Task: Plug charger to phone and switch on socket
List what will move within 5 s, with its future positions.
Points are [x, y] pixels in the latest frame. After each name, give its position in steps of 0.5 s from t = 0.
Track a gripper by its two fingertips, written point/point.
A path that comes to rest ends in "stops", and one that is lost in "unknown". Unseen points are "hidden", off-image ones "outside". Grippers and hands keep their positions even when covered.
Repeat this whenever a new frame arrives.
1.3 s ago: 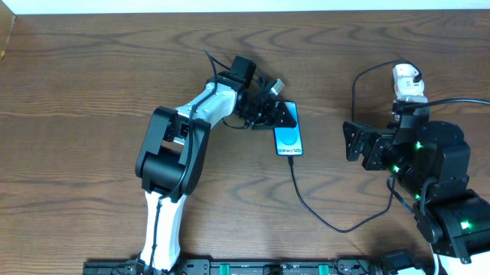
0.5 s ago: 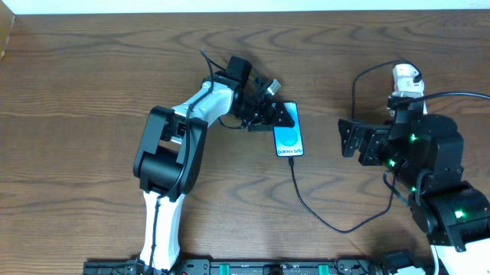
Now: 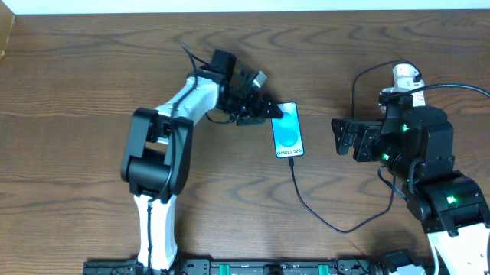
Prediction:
left gripper: [281, 113]/[283, 117] [257, 110]/[258, 119] [234, 106]/[234, 121] [200, 118]/[201, 138] [139, 166]/[162, 178] [83, 209]/[130, 208] [58, 233]/[113, 224] outside outside outside outside
right gripper: [339, 144]/[336, 128] [337, 143]/[334, 129] [334, 143]/[331, 130] [332, 142]/[328, 130] [358, 133]/[355, 124] [391, 123]/[389, 118] [413, 102]/[411, 99] [415, 82]/[414, 79] [413, 82]/[413, 79] [410, 85]/[410, 82] [407, 89]/[407, 86]

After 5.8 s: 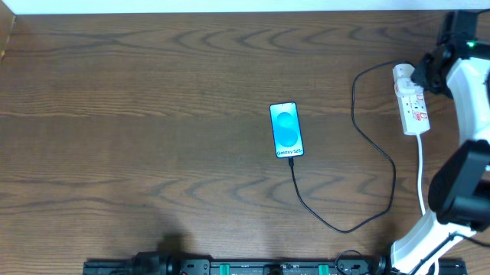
left gripper: outside outside outside outside outside outside [98, 180]/[131, 158] [112, 168]/[142, 147] [121, 161]/[160, 148] [128, 156]/[171, 150] [129, 156]/[173, 150]
right gripper: [413, 79]/[412, 76] [446, 52]/[445, 48] [451, 11]/[458, 3] [449, 17]/[461, 18] [445, 40]/[460, 37] [449, 44]/[466, 41] [454, 47]/[473, 44] stops

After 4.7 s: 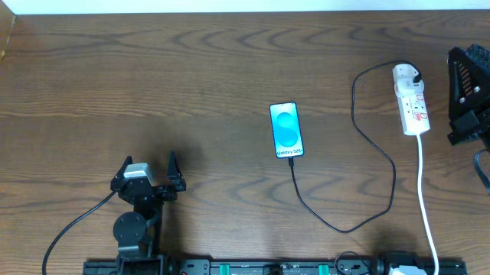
right gripper: [455, 47]/[474, 44] [453, 48]/[474, 44] [453, 47]/[477, 43] [462, 62]/[483, 58] [476, 87]/[486, 84] outside outside outside outside [457, 224]/[488, 224] [395, 151]/[448, 146]

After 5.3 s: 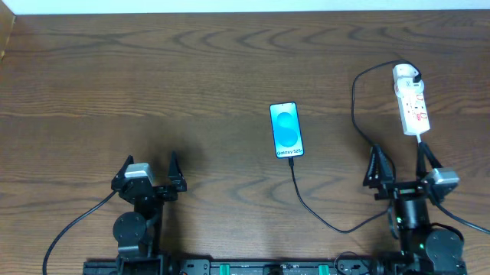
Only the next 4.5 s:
right gripper: [375, 144]/[422, 142] [364, 148]/[407, 149] [364, 150]/[406, 151] [364, 150]/[408, 151] [363, 152]/[411, 151] stops

